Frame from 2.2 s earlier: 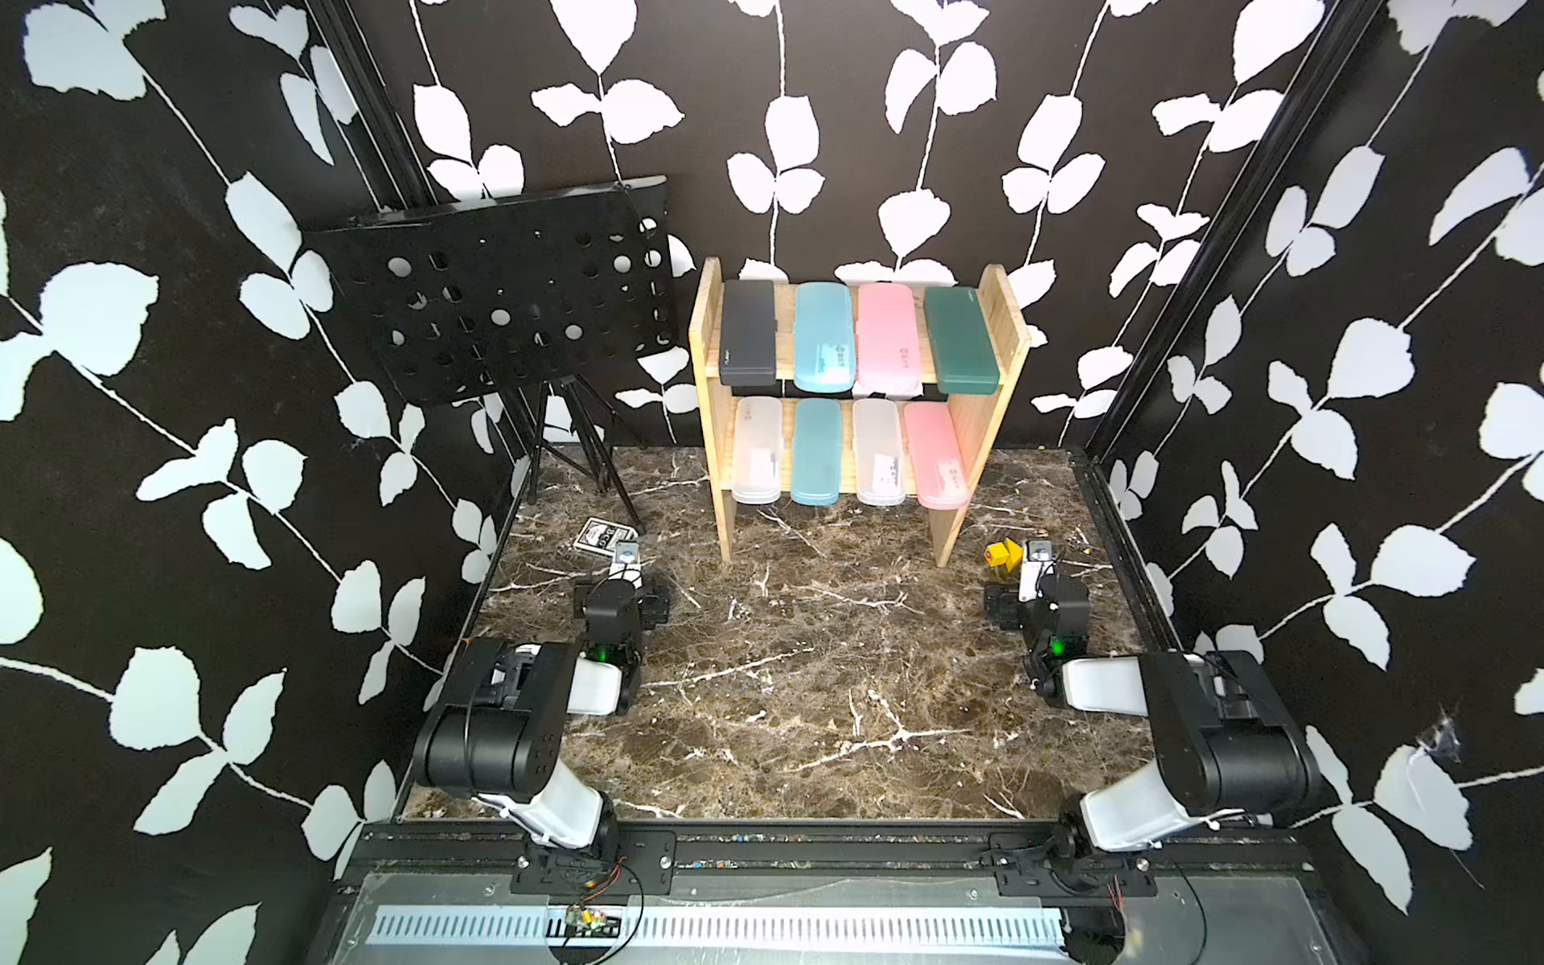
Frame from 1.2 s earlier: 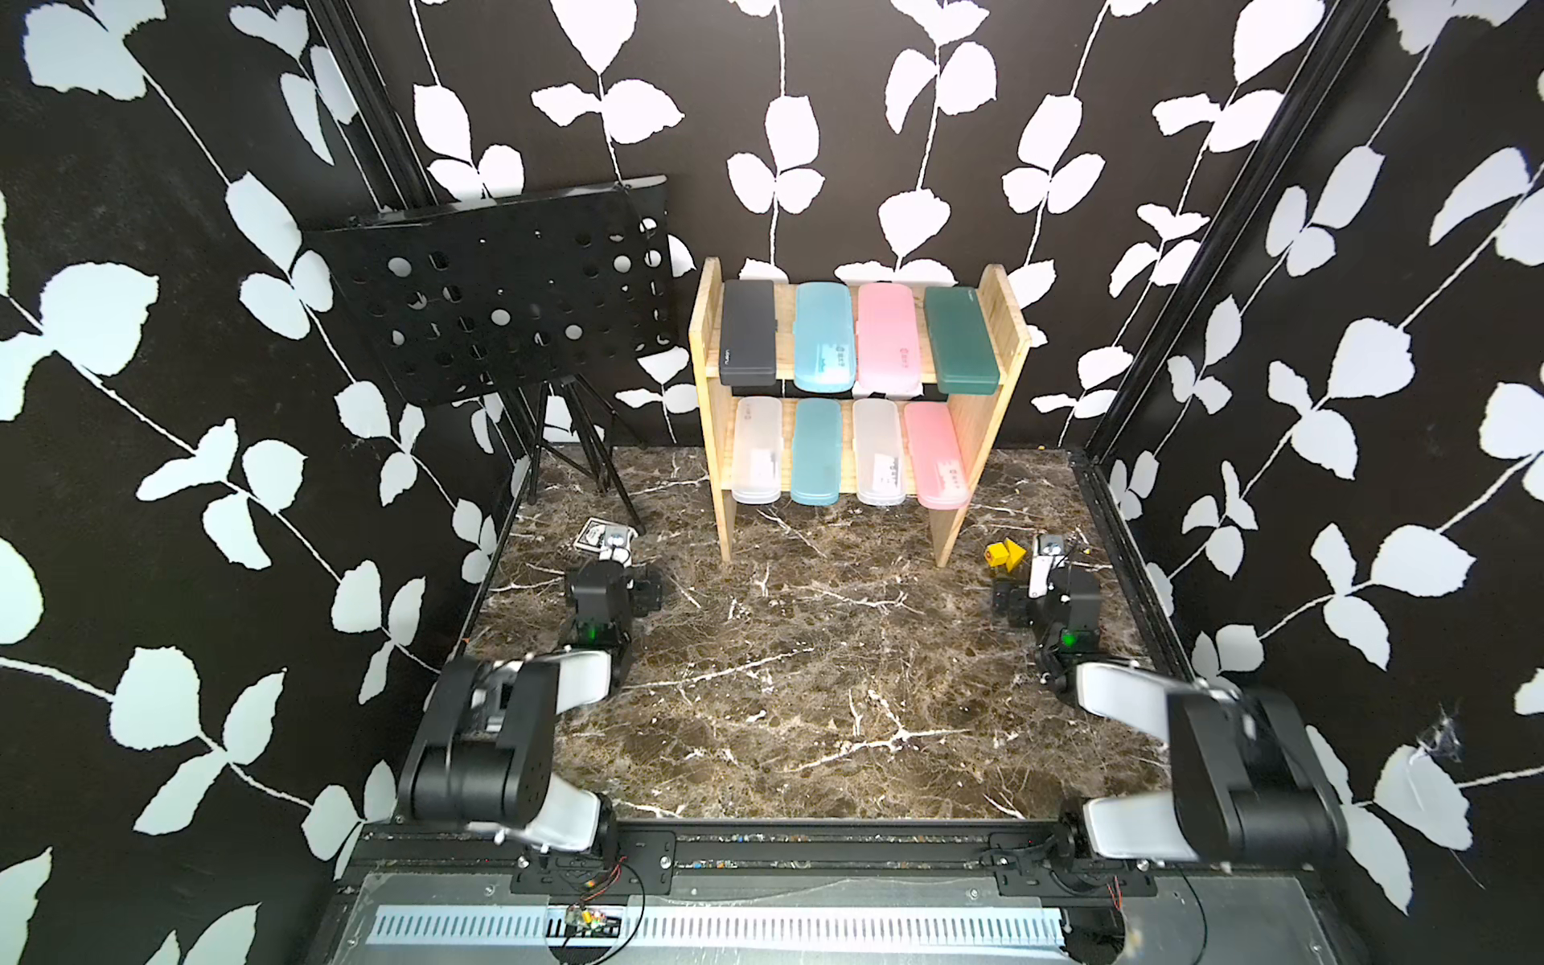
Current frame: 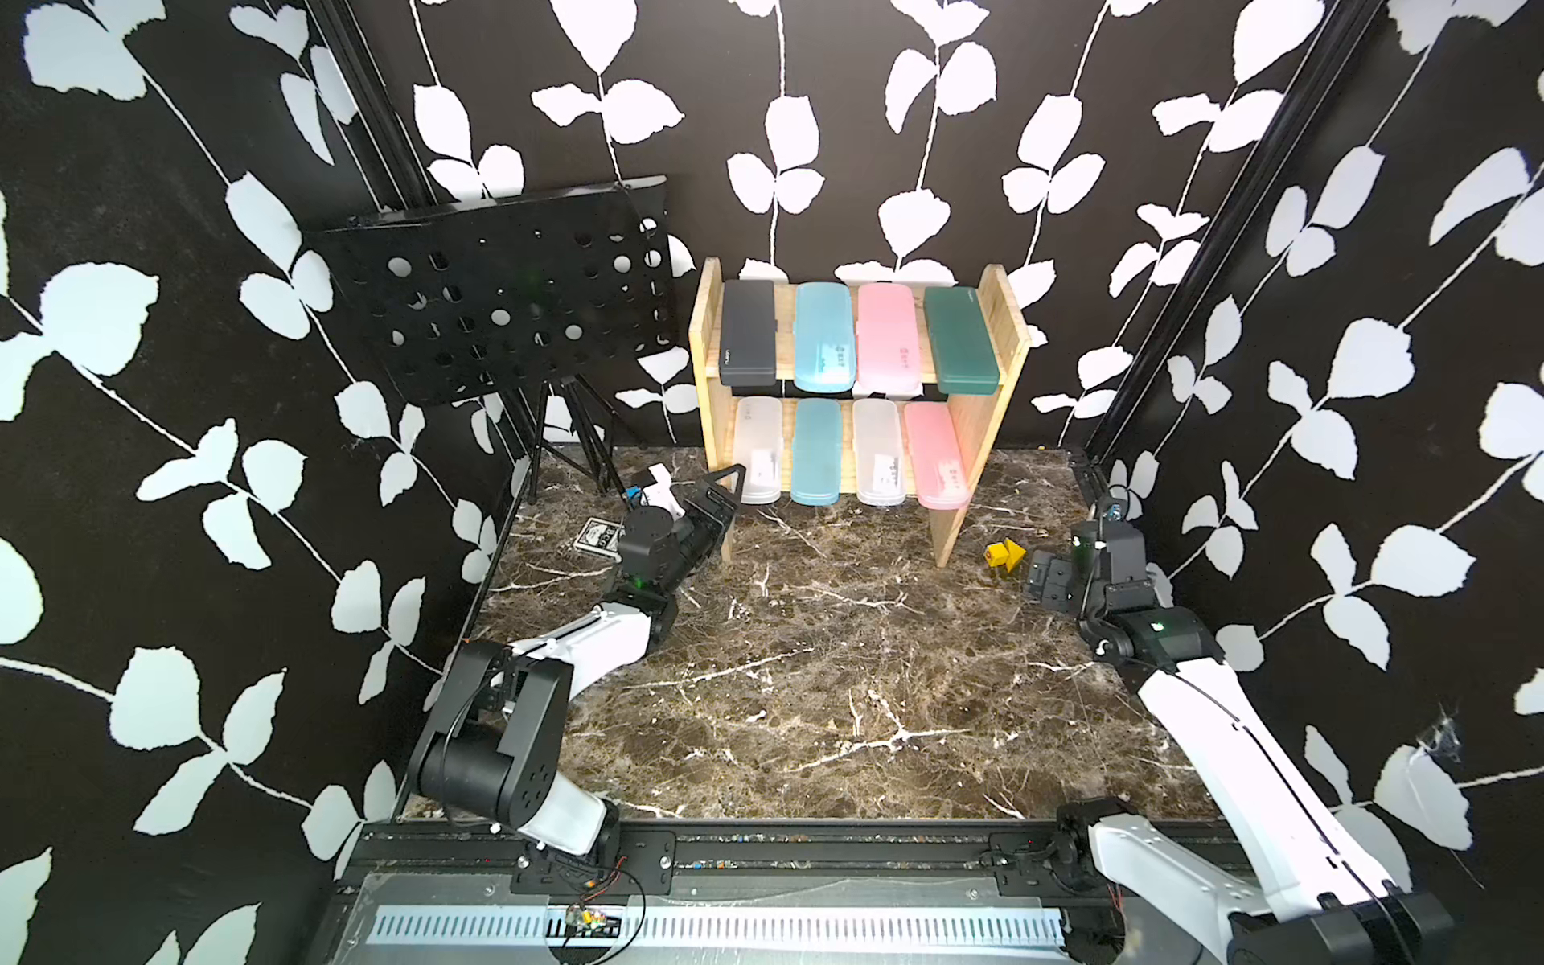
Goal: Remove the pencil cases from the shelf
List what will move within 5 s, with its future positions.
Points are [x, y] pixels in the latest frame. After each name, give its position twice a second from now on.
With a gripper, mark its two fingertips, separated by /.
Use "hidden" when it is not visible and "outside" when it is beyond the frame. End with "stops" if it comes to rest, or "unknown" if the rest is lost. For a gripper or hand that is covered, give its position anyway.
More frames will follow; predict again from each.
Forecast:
clear pencil case: [757, 449] [757, 449] [757, 451] [752, 473] [743, 524] [725, 548] [714, 561] [712, 563] [712, 564] [803, 579] [966, 651]
robot's left gripper: [730, 500]/[743, 469] [742, 495]/[750, 470] [750, 485]/[752, 479] [740, 511]/[743, 507] [717, 580]/[724, 582] [692, 618]/[699, 622] [689, 624]/[696, 628] [687, 629]/[694, 632] [690, 629]/[697, 632] [666, 614]/[713, 630] [674, 607]/[723, 614]
robot's right gripper: [1043, 562]/[1117, 579] [1039, 565]/[1112, 582] [1039, 565]/[1112, 582] [1044, 551]/[1119, 571] [882, 576]/[941, 576] [728, 574]/[784, 571] [682, 546]/[740, 546] [681, 557]/[738, 560] [685, 555]/[729, 561] [784, 564]/[831, 564] [947, 651]/[997, 642]

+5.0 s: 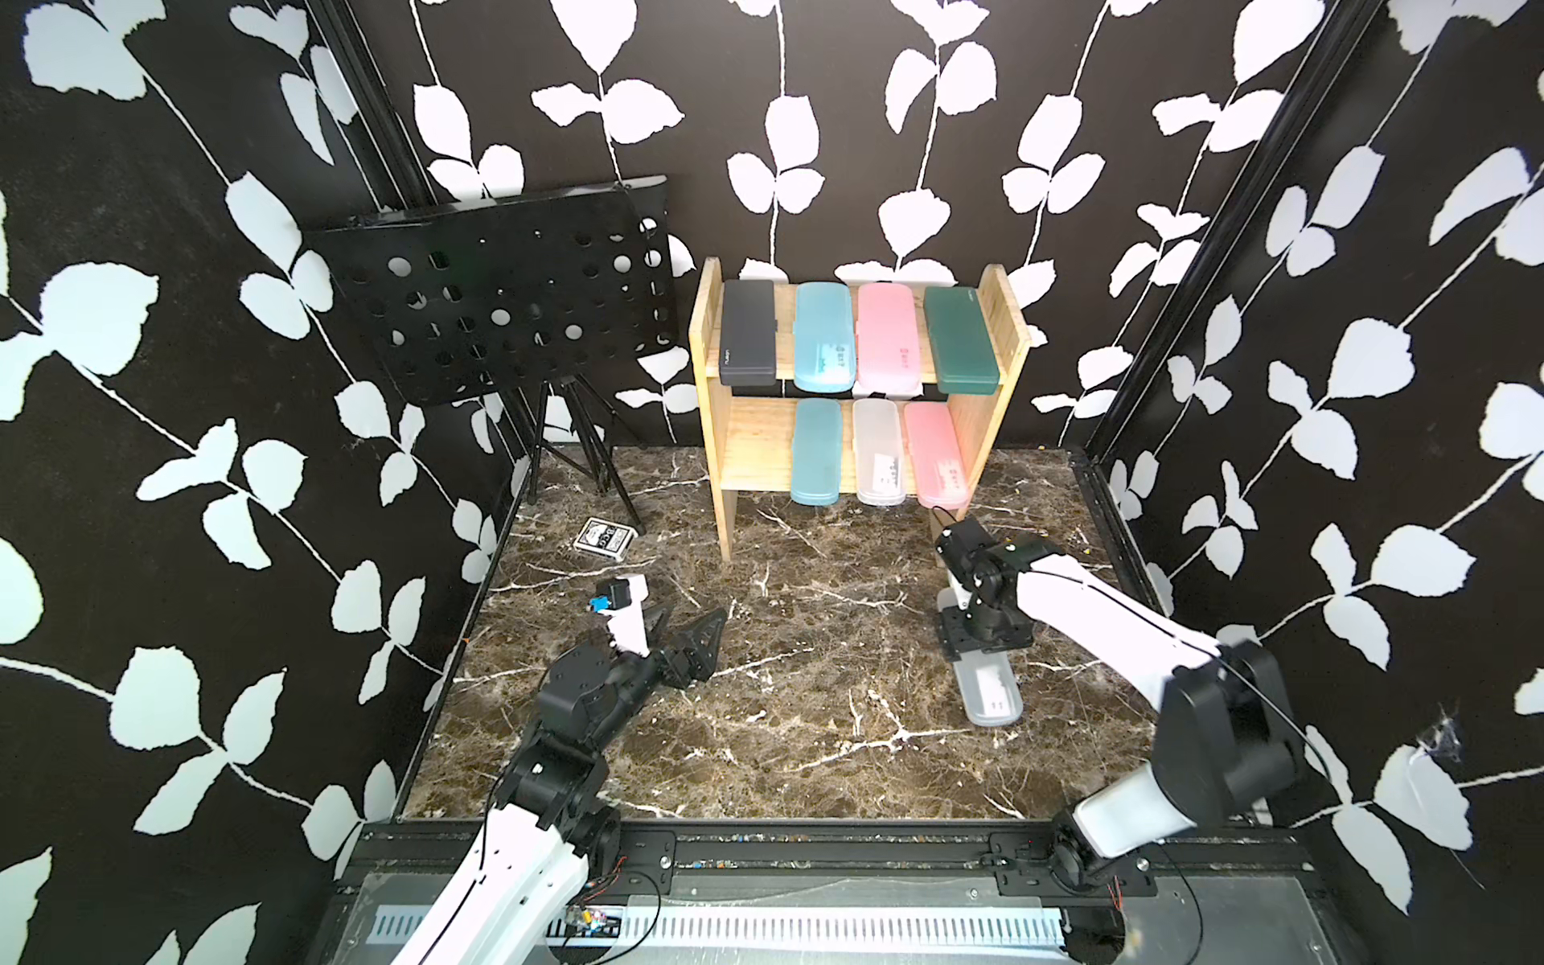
clear pencil case: [977, 656] [999, 665] stops
teal pencil case: [815, 449] [815, 449] [815, 449] [815, 449] [815, 449] [817, 447] [807, 459] [767, 499] [731, 530] [722, 536] [720, 537]
robot's left gripper: [676, 606]/[724, 613] [692, 602]/[739, 606] [704, 590]/[749, 592] [742, 551]/[778, 540] [796, 510]/[818, 487] [813, 495]/[820, 485] [811, 499]/[813, 497] [757, 562]/[763, 563] [718, 609]/[724, 612] stops
robot's right gripper: [951, 654]/[1001, 644] [982, 668]/[1030, 665] [977, 665]/[1036, 662] [993, 597]/[1055, 609] [997, 592]/[1059, 610] [997, 598]/[1060, 616] [994, 584]/[1058, 599] [910, 560]/[969, 566] [789, 550]/[839, 550] [709, 518]/[756, 518] [690, 534]/[736, 536]

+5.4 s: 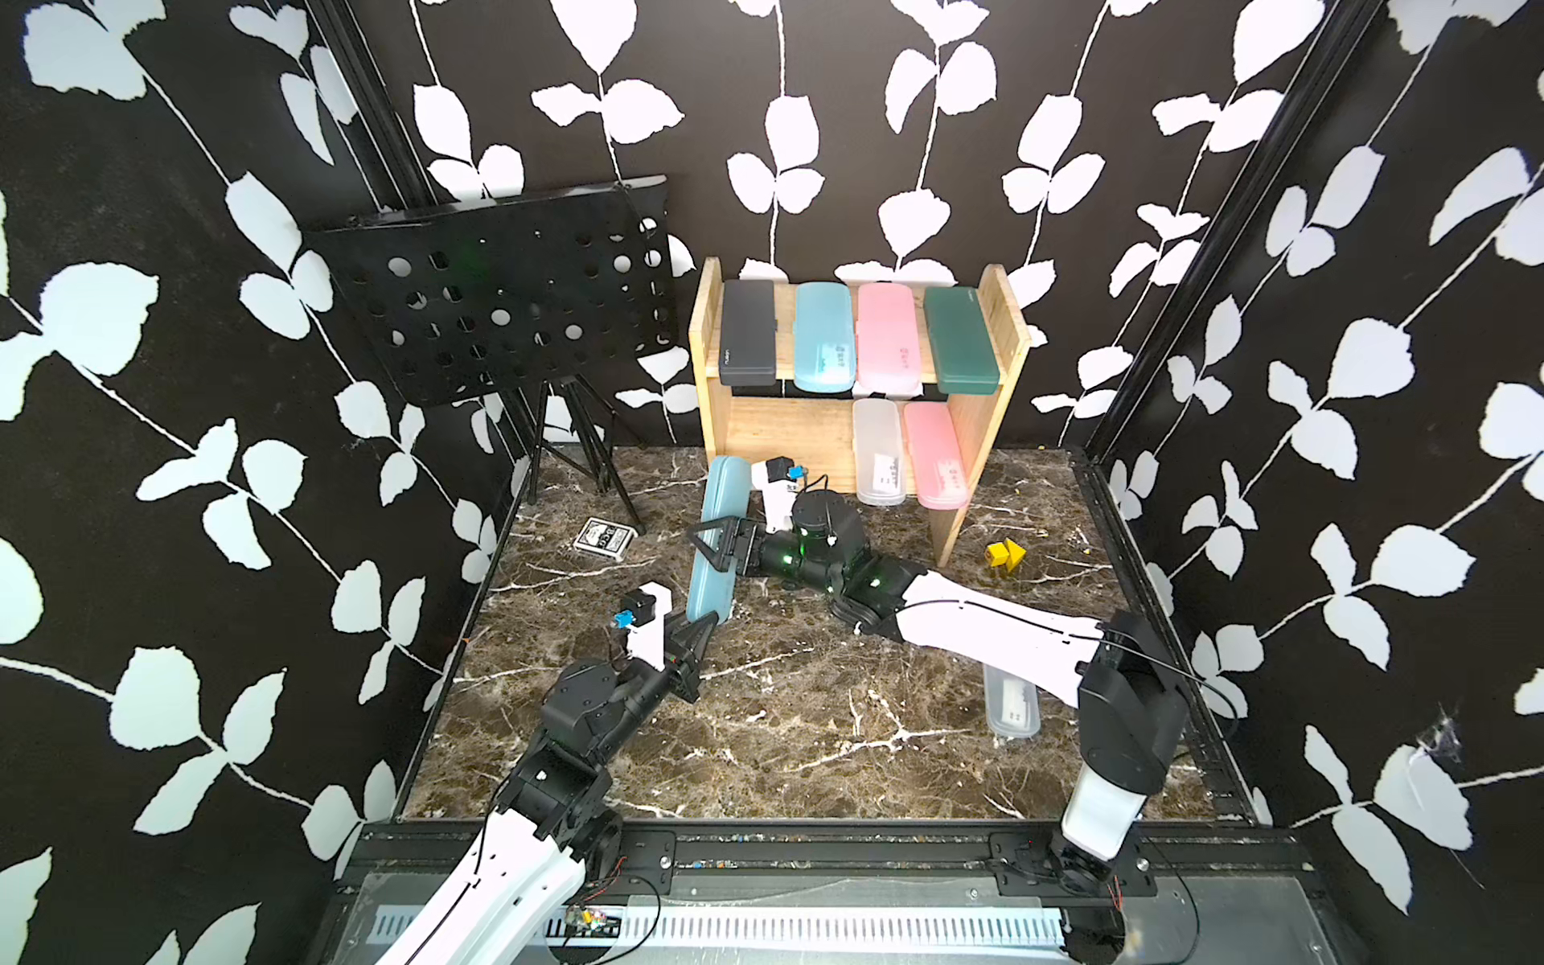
teal pencil case: [719, 538] [836, 582] [927, 651] [950, 676] stops
clear pencil case: [878, 449] [878, 449] [878, 449] [878, 449] [878, 449] [878, 449] [878, 449] [878, 449] [871, 454] [862, 460] [837, 487]
robot's left gripper: [709, 612]/[716, 616] [674, 603]/[730, 622] [678, 608]/[733, 623] [679, 608]/[734, 622] [686, 603]/[740, 614] [745, 563]/[786, 556] [823, 508]/[848, 482] [865, 506]/[885, 483] [870, 496]/[878, 486] [874, 488]/[877, 483] [821, 542]/[827, 542]
robot's right gripper: [689, 532]/[722, 534] [779, 570]/[821, 571] [915, 665]/[964, 666] [926, 674]/[974, 672] [920, 671]/[976, 668] [927, 608]/[991, 609] [941, 593]/[1002, 603] [943, 582]/[1002, 594] [941, 582]/[1000, 594] [942, 583]/[1000, 594] [926, 551]/[975, 566]

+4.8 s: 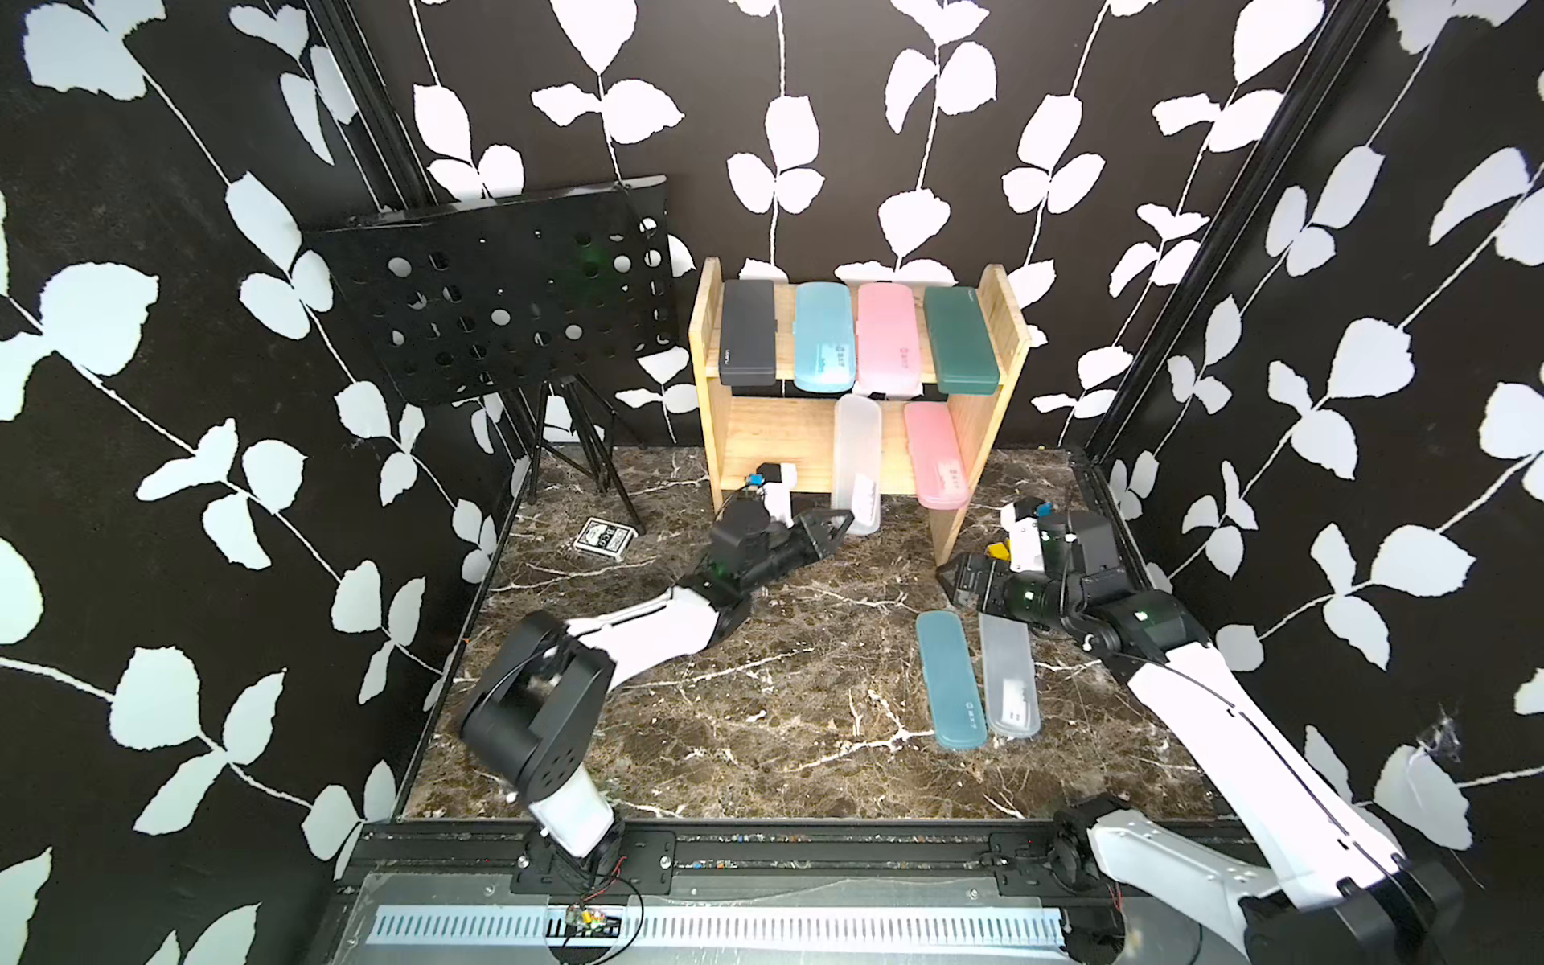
clear pencil case: [856, 463] [808, 524] [793, 527] [783, 529] [787, 538] [824, 575] [869, 641] [888, 673] stops
robot's left gripper: [844, 516]/[849, 514] [791, 582]/[797, 583] [775, 586]/[781, 588] [770, 594]/[776, 596] [765, 595]/[772, 597] [723, 587]/[773, 597] [717, 595]/[771, 601] [722, 596]/[775, 602] [723, 596]/[775, 602] [731, 580]/[783, 584] [804, 504]/[847, 496]
robot's right gripper: [938, 573]/[992, 587] [854, 550]/[901, 555] [777, 516]/[826, 517] [760, 528]/[810, 528] [755, 531]/[792, 532] [795, 568]/[838, 565] [850, 658]/[897, 655] [865, 674]/[913, 669] [873, 676]/[923, 672] [868, 663]/[928, 656] [931, 572]/[994, 584]

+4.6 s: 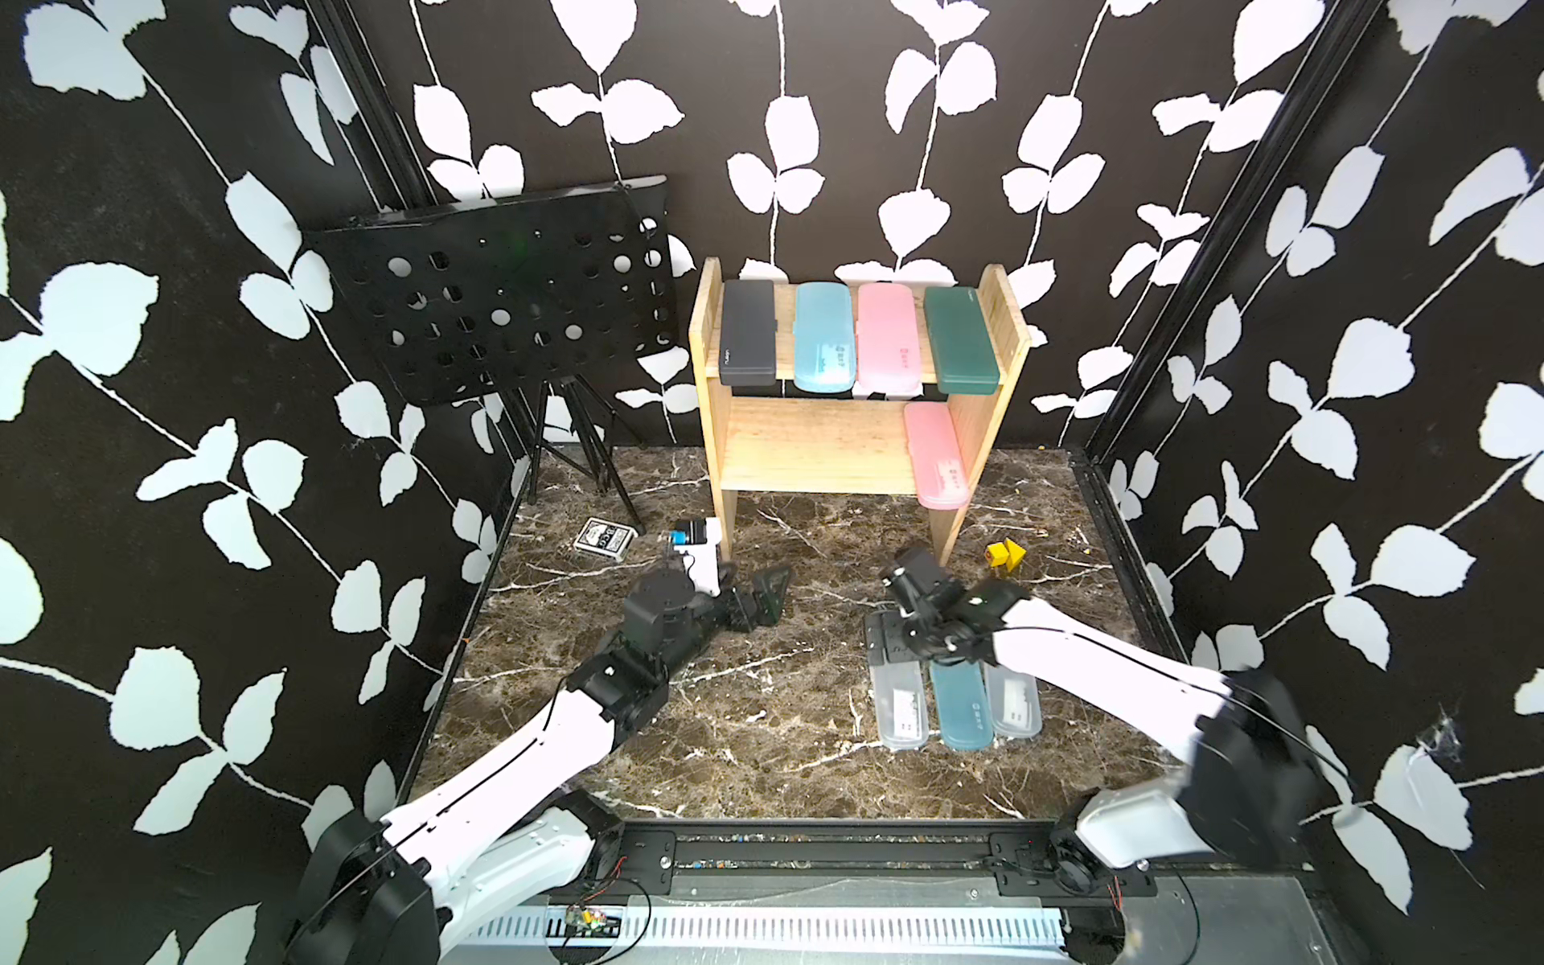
pink pencil case: [934, 451] [934, 451] [934, 451] [934, 450] [931, 450] [907, 479] [883, 497] [859, 515] [856, 524] [873, 548] [842, 622]
robot's left gripper: [740, 567]/[790, 569] [825, 503]/[864, 491] [912, 506]/[943, 488] [931, 502]/[949, 488] [941, 492]/[945, 489] [896, 543]/[903, 542] [849, 572]/[856, 575] [841, 581]/[848, 583] [844, 588]/[850, 591] [776, 570]/[829, 583] [669, 588]/[731, 582]
robot's right gripper: [869, 643]/[930, 636] [957, 559]/[1020, 577] [988, 555]/[1049, 581] [986, 553]/[1043, 579] [984, 553]/[1041, 579] [952, 548]/[1005, 565] [849, 519]/[903, 524] [826, 512]/[883, 516] [825, 514]/[870, 520] [841, 541]/[887, 545] [812, 618]/[859, 617]

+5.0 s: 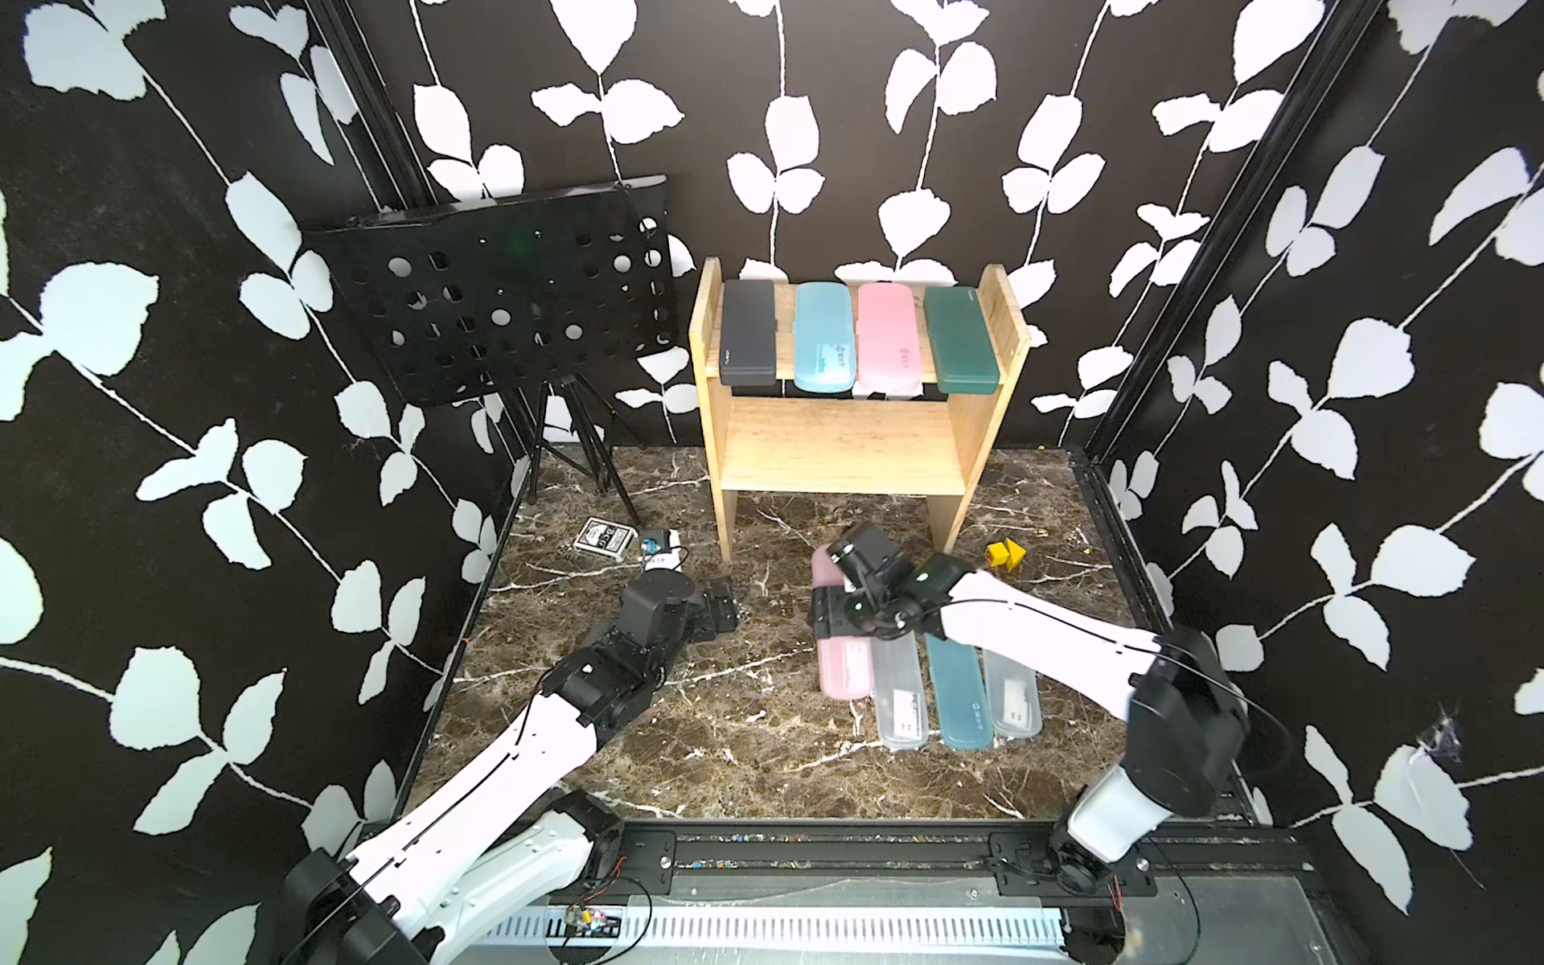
pink pencil case: [842, 622] [842, 641] [842, 660] [842, 675] stops
robot's left gripper: [669, 588]/[731, 582] [672, 596]/[733, 591] [671, 604]/[733, 598] [673, 605]/[734, 600] [713, 558]/[763, 546] [743, 409]/[771, 378] [744, 380]/[763, 351] [748, 367]/[750, 363] [739, 394]/[752, 374] [671, 428]/[717, 419] [650, 476]/[712, 475]
robot's right gripper: [812, 618]/[859, 617] [805, 648]/[852, 648] [813, 666]/[861, 665] [809, 665]/[868, 664] [813, 605]/[875, 602] [849, 604]/[910, 606] [850, 602]/[910, 605] [851, 602]/[911, 606] [853, 602]/[912, 605] [841, 525]/[912, 512] [731, 391]/[811, 363]

